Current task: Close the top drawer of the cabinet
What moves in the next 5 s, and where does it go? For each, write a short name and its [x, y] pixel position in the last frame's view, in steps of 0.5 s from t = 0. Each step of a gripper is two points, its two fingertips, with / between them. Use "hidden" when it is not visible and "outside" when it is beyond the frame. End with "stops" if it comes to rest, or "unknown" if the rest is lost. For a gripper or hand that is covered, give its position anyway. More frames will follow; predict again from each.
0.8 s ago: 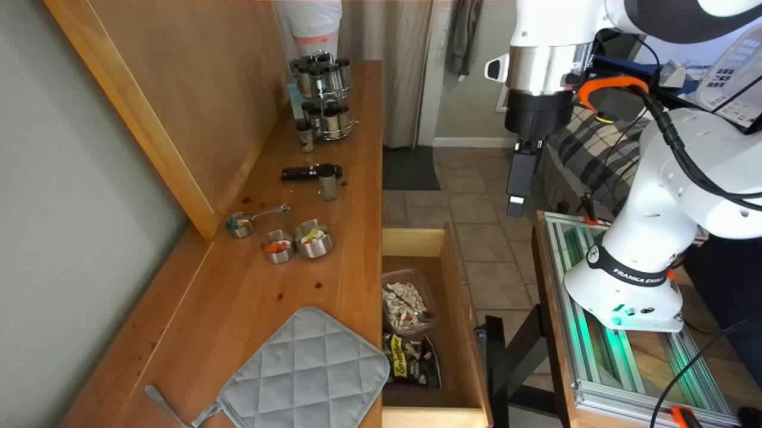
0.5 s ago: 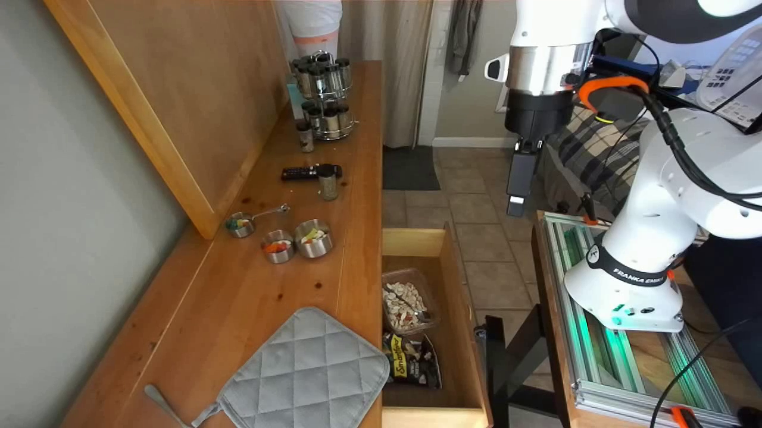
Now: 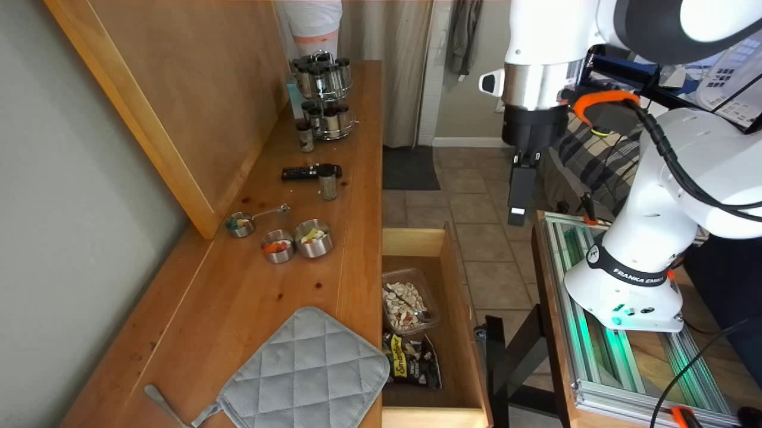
gripper: [519, 194]/[513, 222] [486, 206]/[488, 237] [481, 230]/[486, 259] [499, 249]/[508, 276] [499, 250]/[508, 277] [495, 256]/[503, 283] [491, 270]/[496, 297] [487, 282]/[491, 309] [470, 284]/[474, 311] stops

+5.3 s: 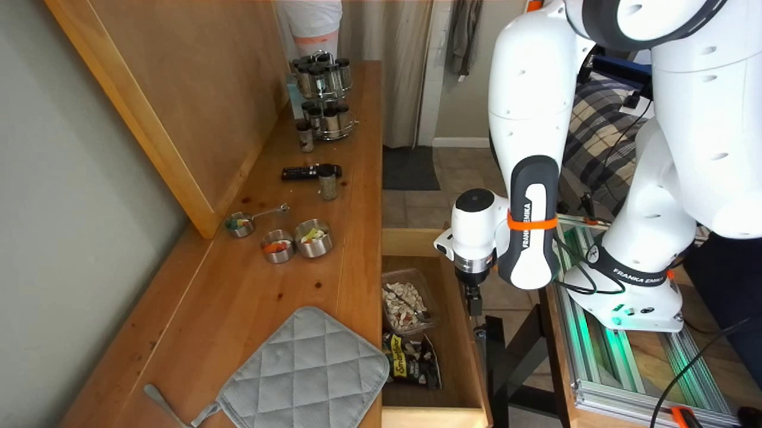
wooden top drawer: [414, 323] [404, 322] [389, 322] [381, 322] [368, 323] [357, 323] hidden hidden hidden hidden hidden
gripper: [466, 286]/[471, 314] [457, 282]/[461, 310] [437, 281]/[442, 309] [436, 280]/[440, 308] [431, 287]/[434, 315] [401, 288]/[402, 317] [368, 286]/[366, 316] [368, 291]/[367, 321] [397, 287]/[396, 317] [416, 266]/[417, 296] [394, 220]/[390, 248]

